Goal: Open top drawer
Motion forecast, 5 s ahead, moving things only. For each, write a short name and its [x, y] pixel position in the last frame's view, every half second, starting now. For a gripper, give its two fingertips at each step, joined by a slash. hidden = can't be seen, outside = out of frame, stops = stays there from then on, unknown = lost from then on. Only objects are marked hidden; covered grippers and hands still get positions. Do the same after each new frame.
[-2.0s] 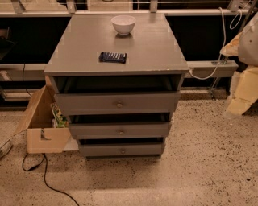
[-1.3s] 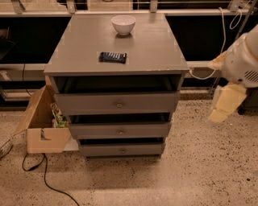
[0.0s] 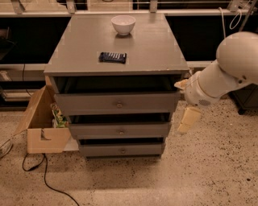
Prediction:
robot gripper: [175, 85]/[180, 133] [162, 88]/[168, 133] [154, 87]/[160, 127] [152, 88]/[158, 127] [150, 89]/[157, 124] [148, 88]/[155, 122] [146, 87]/[153, 120] [145, 90]/[150, 115] [145, 94]/[149, 111] [146, 97]/[149, 110] [146, 97]/[148, 110]

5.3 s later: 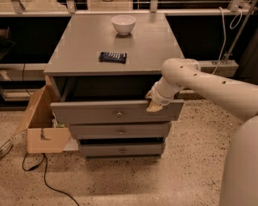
gray top drawer: [118, 100] [118, 100] [118, 100] [118, 101] [118, 102] [117, 106] [117, 109] [117, 110] [117, 112] stops
robot gripper: [146, 97]/[148, 111] [144, 98]/[149, 119] [143, 98]/[150, 128] [143, 99]/[149, 132] [143, 102]/[147, 125] [143, 110]/[147, 125] [144, 115]/[148, 127] [144, 116]/[148, 130] [145, 119]/[148, 132] stops

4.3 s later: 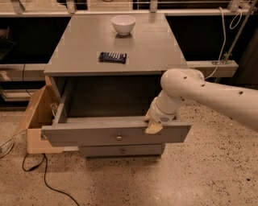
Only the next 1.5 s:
robot gripper: [145, 119]/[148, 132] [145, 120]/[148, 134] [147, 115]/[151, 142] [148, 111]/[155, 150]

